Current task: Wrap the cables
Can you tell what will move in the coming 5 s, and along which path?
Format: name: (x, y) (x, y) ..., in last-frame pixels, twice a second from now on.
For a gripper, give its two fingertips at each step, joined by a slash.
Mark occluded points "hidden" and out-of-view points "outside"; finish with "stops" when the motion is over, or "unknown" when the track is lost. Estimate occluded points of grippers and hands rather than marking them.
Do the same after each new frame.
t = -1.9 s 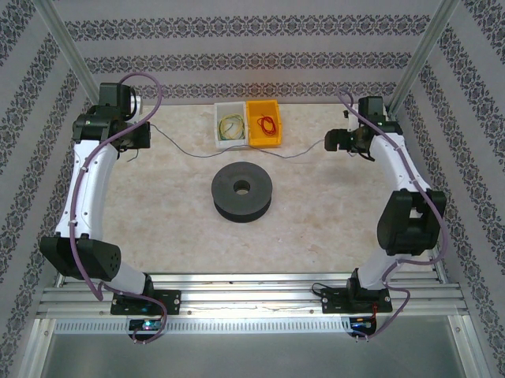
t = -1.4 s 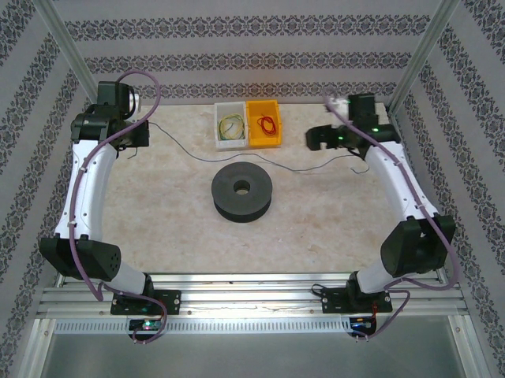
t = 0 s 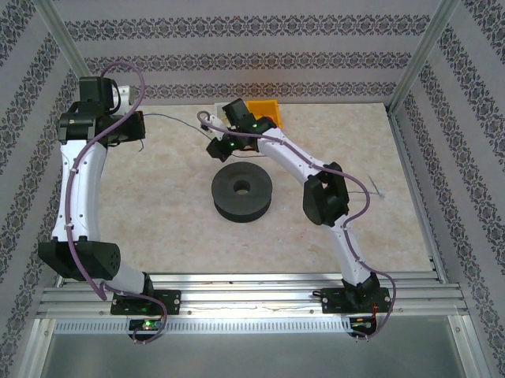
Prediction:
dark grey spool: (241, 192) (241, 192) (241, 192) (241, 191) (241, 186) (240, 181) (222, 178) (192, 174) (180, 173) stops
thin blue cable: (261, 156) (256, 149) (257, 144) (257, 140) (258, 141) (259, 142) (260, 141) (262, 140) (264, 140) (265, 143) (273, 153)
robot's left gripper: (138, 128)/(139, 128) (128, 148)/(152, 144) (150, 185)/(173, 182) (206, 194)/(221, 190) (220, 191)/(229, 188) (227, 181)/(230, 180) (191, 161)/(192, 161) (185, 165)/(185, 165) (170, 158)/(189, 162) (126, 182)/(158, 182) (150, 189)/(164, 188)
robot's right gripper: (210, 151)/(210, 150) (209, 139)/(209, 138) (208, 133)/(209, 132) (214, 129)/(214, 128) (214, 129)/(214, 128) (216, 131)/(217, 130) (221, 127)/(221, 126) (220, 126)/(221, 126) (221, 126)/(222, 125) (217, 132)/(217, 132) (220, 150)/(220, 150)

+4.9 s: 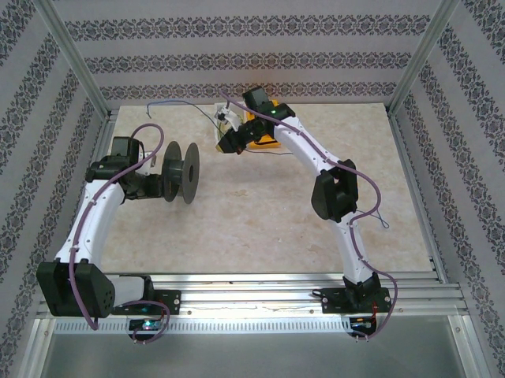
thin blue cable: (271, 153) (282, 156) (286, 158) (295, 162) (300, 164) (300, 166) (297, 169) (295, 169) (295, 169) (292, 164) (290, 161)
robot's left gripper: (148, 191)/(165, 190) (154, 186)/(158, 185) (149, 178)/(150, 178) (141, 173)/(150, 173) (143, 164)/(166, 165) (148, 160)/(170, 162) (154, 156)/(175, 158) (161, 151)/(182, 153) (163, 153)/(176, 155) (157, 142)/(176, 144) (144, 143)/(166, 145)
robot's right gripper: (218, 148)/(218, 148) (232, 156)/(232, 155) (235, 162)/(236, 162) (241, 167)/(242, 167) (246, 174)/(246, 174) (247, 178)/(247, 177) (241, 180)/(242, 179) (240, 181)/(241, 181) (240, 180)/(241, 180) (238, 167)/(239, 167) (241, 168)/(242, 168)

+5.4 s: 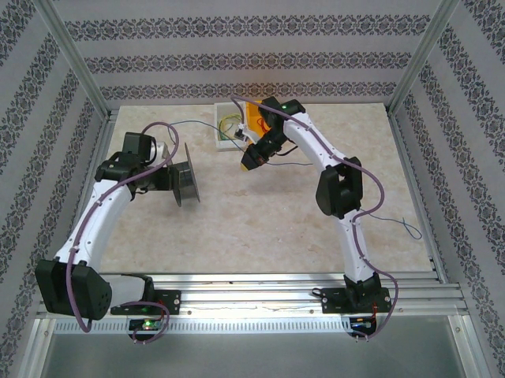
dark grey spool: (183, 175) (183, 175) (179, 170) (174, 166) (172, 169) (168, 174) (163, 179) (164, 177) (166, 175) (165, 178) (163, 177)
thin blue cable: (294, 164) (297, 167) (299, 169) (301, 172) (294, 173) (287, 176) (281, 179) (278, 174) stops
robot's left gripper: (159, 179)/(174, 179) (166, 179)/(172, 179) (166, 162)/(167, 162) (152, 159)/(162, 162) (133, 156)/(153, 159) (128, 156)/(148, 158) (131, 163)/(146, 164) (133, 163)/(146, 163) (134, 163)/(147, 163) (136, 165)/(149, 164) (140, 169)/(146, 169)
robot's right gripper: (243, 170)/(244, 170) (246, 174)/(246, 174) (245, 178)/(246, 178) (245, 178)/(245, 178) (239, 180)/(239, 180) (235, 187)/(235, 187) (223, 188)/(224, 188) (222, 177)/(222, 177) (220, 175)/(220, 175) (218, 178)/(218, 178) (217, 181)/(218, 181)

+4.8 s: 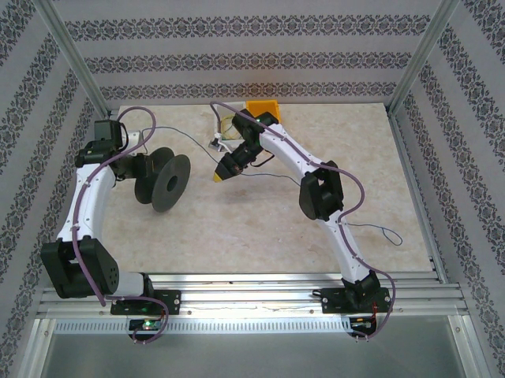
dark grey spool: (163, 180) (161, 174) (159, 168) (159, 167) (159, 167) (160, 164) (163, 153) (166, 142) (176, 135) (173, 147) (180, 141)
thin blue cable: (274, 175) (277, 177) (281, 180) (279, 183) (277, 182) (278, 180) (278, 179) (279, 177) (280, 174) (280, 165) (280, 156)
robot's left gripper: (138, 168)/(148, 168) (142, 168)/(143, 168) (142, 159)/(143, 159) (138, 153)/(144, 153) (125, 147)/(144, 147) (125, 152)/(145, 152) (137, 159)/(154, 159) (144, 144)/(154, 144) (160, 137)/(161, 137) (157, 146)/(159, 146) (164, 157)/(166, 157)
robot's right gripper: (216, 180)/(217, 180) (222, 181)/(223, 181) (222, 188)/(223, 188) (222, 195)/(222, 195) (220, 191)/(220, 191) (221, 190)/(221, 190) (219, 189)/(220, 189) (220, 182)/(220, 182) (221, 178)/(221, 178) (226, 162)/(226, 162) (232, 138)/(232, 138)

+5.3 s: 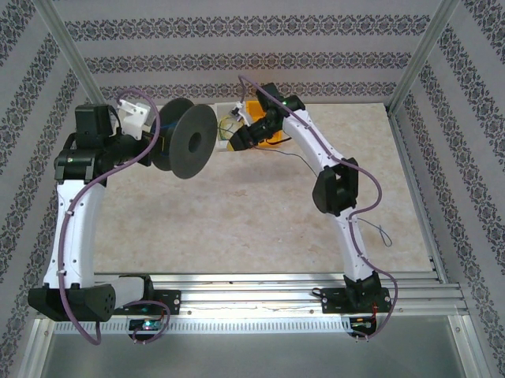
dark grey spool: (184, 138) (161, 100) (145, 72) (150, 65) (176, 79) (195, 119) (213, 143) (221, 128) (213, 92) (195, 73) (180, 66)
thin blue cable: (279, 152) (260, 139) (249, 130) (236, 158) (234, 164) (253, 146) (267, 131) (268, 135) (255, 113) (244, 95) (240, 99)
robot's left gripper: (160, 139)/(161, 140) (142, 109)/(144, 109) (123, 89)/(125, 89) (125, 79)/(127, 78) (155, 83)/(157, 82) (186, 117)/(188, 117) (196, 153)/(198, 154) (197, 126)/(198, 127) (188, 98)/(190, 98) (173, 83)/(175, 83) (157, 78)/(160, 78)
robot's right gripper: (230, 148)/(231, 148) (244, 155)/(248, 153) (258, 161)/(259, 161) (243, 180)/(244, 180) (227, 162)/(227, 161) (236, 127)/(236, 127) (272, 108)/(272, 108) (262, 142)/(262, 142) (259, 153)/(262, 152) (258, 163)/(261, 162) (261, 167)/(261, 167)

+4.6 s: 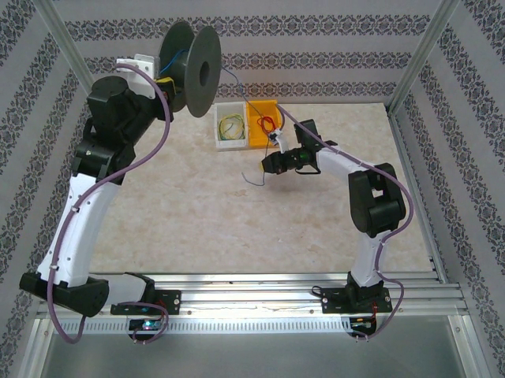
dark grey spool: (189, 69) (176, 65) (176, 68) (184, 90) (200, 120) (217, 143) (228, 143) (219, 108) (212, 89) (209, 84) (208, 83)
thin blue cable: (242, 94) (239, 100) (222, 138) (221, 145) (239, 123) (253, 113) (264, 121) (252, 117) (241, 108) (233, 101) (232, 101)
robot's left gripper: (166, 79)/(168, 80) (153, 77)/(156, 77) (158, 78)/(160, 78) (169, 93)/(170, 93) (192, 112)/(194, 113) (202, 143)/(203, 144) (203, 135)/(205, 136) (194, 101)/(196, 101) (190, 96)/(191, 96) (186, 91)/(188, 90) (184, 91)/(185, 91)
robot's right gripper: (260, 167)/(261, 166) (262, 166)/(262, 166) (244, 201)/(244, 201) (228, 184)/(228, 184) (236, 143)/(236, 142) (275, 117)/(276, 117) (288, 136)/(288, 136) (271, 141)/(271, 141) (257, 143)/(257, 143) (254, 151)/(255, 151) (252, 162)/(254, 160)

